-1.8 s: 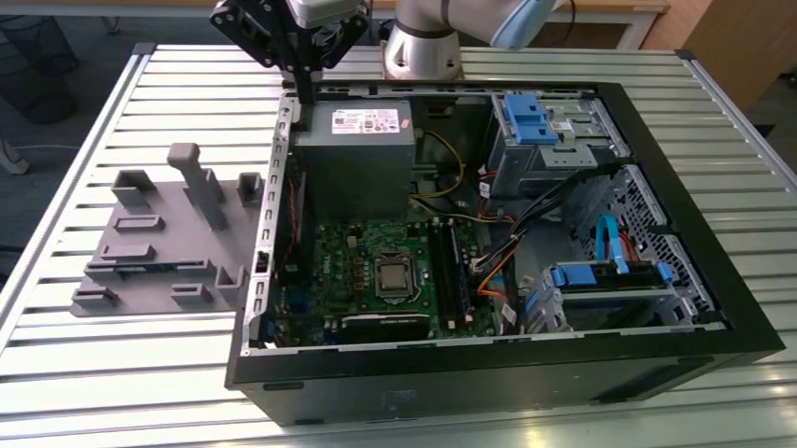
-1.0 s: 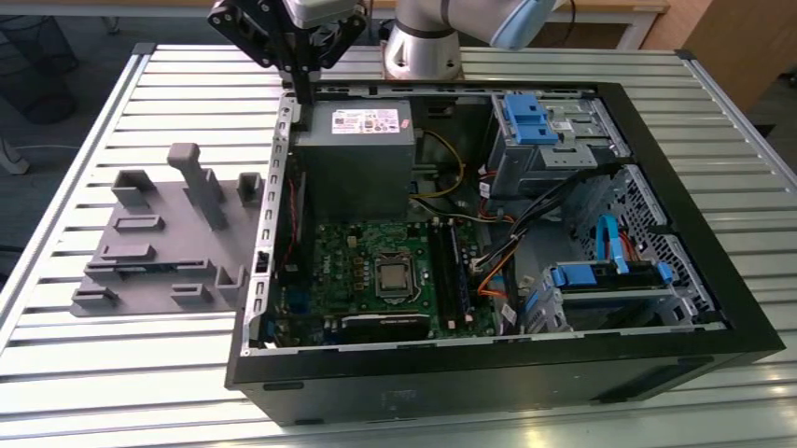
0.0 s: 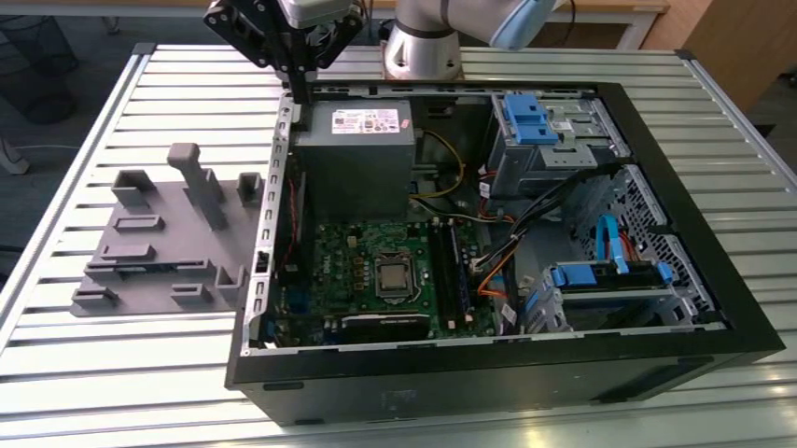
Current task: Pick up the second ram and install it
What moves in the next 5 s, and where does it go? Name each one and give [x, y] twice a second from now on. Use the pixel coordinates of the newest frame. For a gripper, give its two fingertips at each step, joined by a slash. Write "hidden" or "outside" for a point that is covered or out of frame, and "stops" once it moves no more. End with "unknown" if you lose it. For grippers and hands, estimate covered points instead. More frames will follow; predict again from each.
gripper: [303, 101]/[302, 101] [301, 101]/[301, 101] [300, 101]/[299, 101] [298, 101]/[298, 101] [297, 101]/[296, 101] [295, 101]/[295, 101] [295, 101]/[294, 101] [292, 101]/[291, 101] [289, 101]/[288, 101] stops

